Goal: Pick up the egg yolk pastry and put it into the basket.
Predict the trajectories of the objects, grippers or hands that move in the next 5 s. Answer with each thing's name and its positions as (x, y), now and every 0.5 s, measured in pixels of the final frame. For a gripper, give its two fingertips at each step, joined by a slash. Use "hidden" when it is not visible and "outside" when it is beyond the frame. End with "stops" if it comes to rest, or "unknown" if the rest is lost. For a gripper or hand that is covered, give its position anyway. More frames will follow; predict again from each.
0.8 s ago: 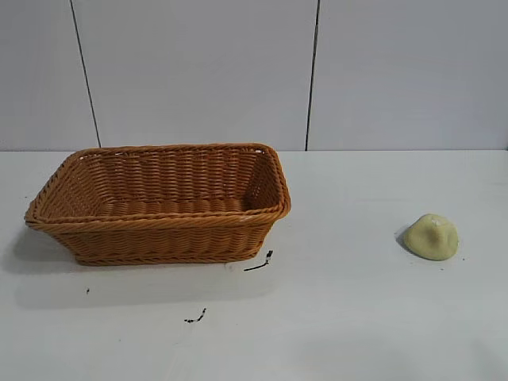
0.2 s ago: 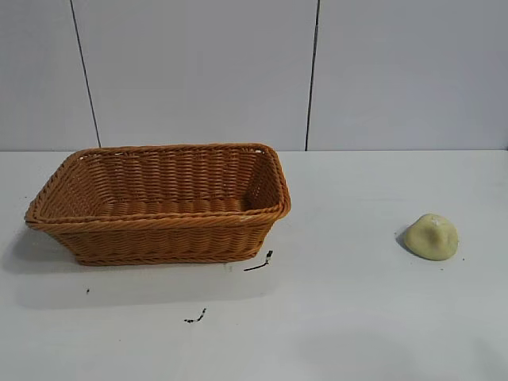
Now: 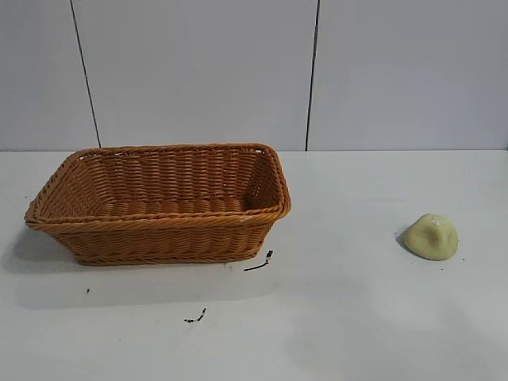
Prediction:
pale yellow egg yolk pastry: (431, 237) (431, 237) (431, 237) (431, 237) (431, 237) (431, 237) (431, 237) (433, 234) (439, 209) (449, 105) (381, 47)
robot's right gripper: outside outside (479, 114)/outside (448, 136)/(498, 140) (419, 172)/(466, 173) (408, 223)/(452, 223) (404, 228)/(447, 229) (417, 239)/(437, 239) (426, 218)/(436, 218) (439, 110)/(449, 110) (370, 35)/(380, 35)

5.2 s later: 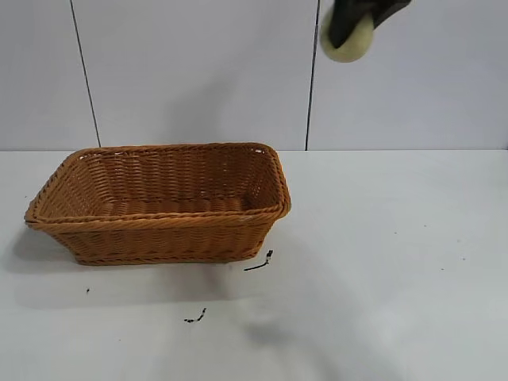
pale yellow egg yolk pastry: (347, 33) (254, 115) (183, 183) (180, 201) (179, 206) stops
robot's right gripper: (328, 36)/(338, 36) (193, 109)/(204, 108) (173, 187)/(183, 185) (152, 174)/(193, 164) (183, 91)/(225, 89) (338, 86)/(376, 87) (390, 100)/(431, 100) (428, 60)/(477, 61) outside outside outside

